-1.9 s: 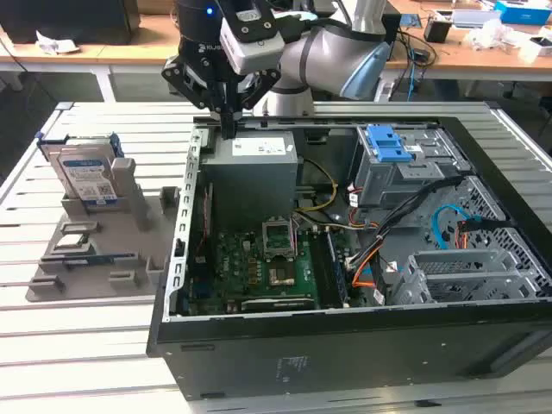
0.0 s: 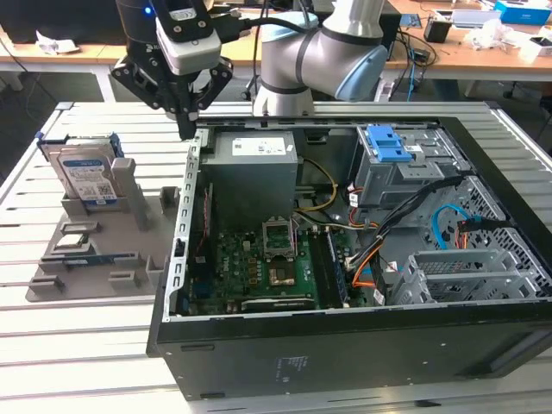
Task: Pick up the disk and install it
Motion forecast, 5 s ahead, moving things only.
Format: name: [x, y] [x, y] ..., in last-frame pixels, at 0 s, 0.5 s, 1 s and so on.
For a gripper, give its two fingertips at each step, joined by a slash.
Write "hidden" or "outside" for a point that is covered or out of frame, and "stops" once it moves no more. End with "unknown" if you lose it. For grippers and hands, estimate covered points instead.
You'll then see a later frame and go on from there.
gripper: [192, 136]/[191, 136] [185, 136]/[184, 136] [176, 136]/[175, 136] [162, 136]/[161, 136] [141, 136]/[140, 136] [128, 137]/[128, 137] [114, 137]/[114, 137] [102, 137]/[101, 137] [86, 137]/[86, 137] [76, 137]/[75, 137] [65, 138]/[64, 138]

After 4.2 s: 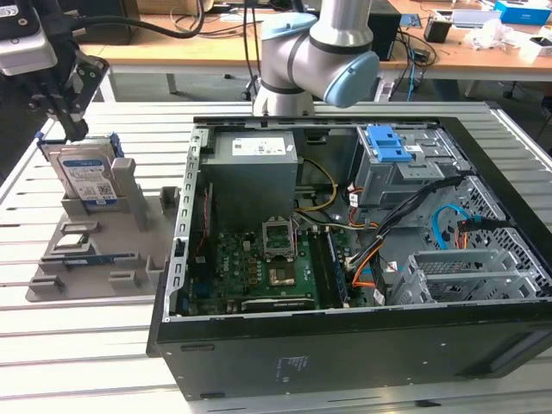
gripper: [82, 137]/[81, 137] [72, 137]/[71, 137] [61, 138]/[61, 138] [48, 138]/[48, 138] [32, 138]/[31, 138] [15, 138]/[14, 138] [5, 139]/[4, 139] outside outside outside outside

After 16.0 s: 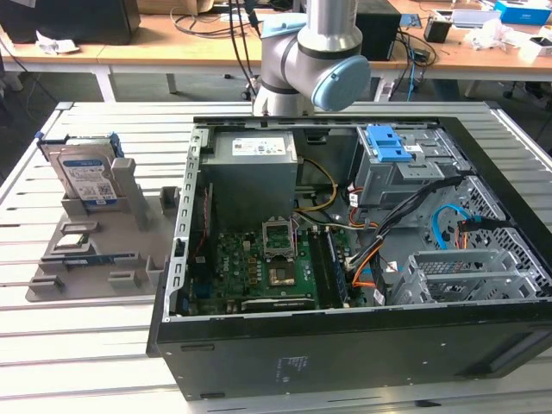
gripper: [6, 124]/[5, 125] [10, 117]/[0, 132] [10, 115]/outside [13, 113]/[1, 131] [20, 110]/[10, 127] [27, 107]/[16, 124] [36, 104]/[26, 120] [42, 101]/[33, 118] [51, 98]/[42, 114] [59, 95]/[51, 111] [65, 93]/[58, 109]

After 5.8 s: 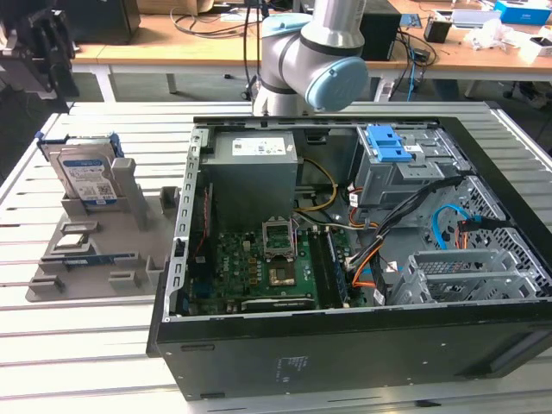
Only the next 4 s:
gripper: [72, 97]/[63, 112] [71, 99]/[61, 114] [65, 102]/[55, 117] [65, 104]/[55, 120] [67, 109]/[57, 124] [69, 114]/[59, 129] [70, 117]/[61, 132] [72, 121]/[63, 136] [76, 128]/[67, 144]

